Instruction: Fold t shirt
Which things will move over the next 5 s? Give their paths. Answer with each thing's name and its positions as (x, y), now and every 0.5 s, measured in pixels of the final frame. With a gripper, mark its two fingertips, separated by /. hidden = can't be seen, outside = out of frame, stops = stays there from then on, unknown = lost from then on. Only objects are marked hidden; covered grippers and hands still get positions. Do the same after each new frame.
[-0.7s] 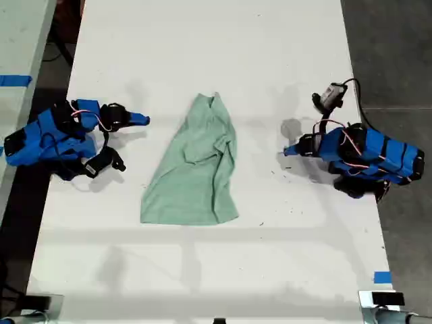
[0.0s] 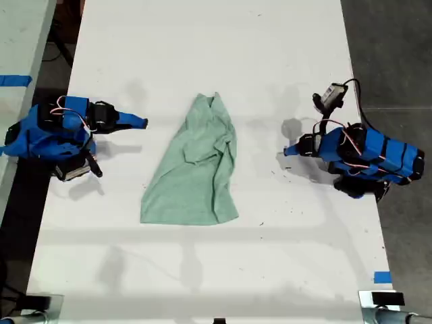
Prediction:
left gripper: (146, 122)/(146, 125) (152, 148)/(150, 150) (158, 174)/(153, 176) (164, 187)/(153, 187) (161, 182)/(156, 182) (172, 182)/(169, 182) (202, 188)/(188, 187) (194, 163)/(181, 164) (158, 117)/(155, 120) (150, 123)/(150, 125) (150, 121)/(150, 123)

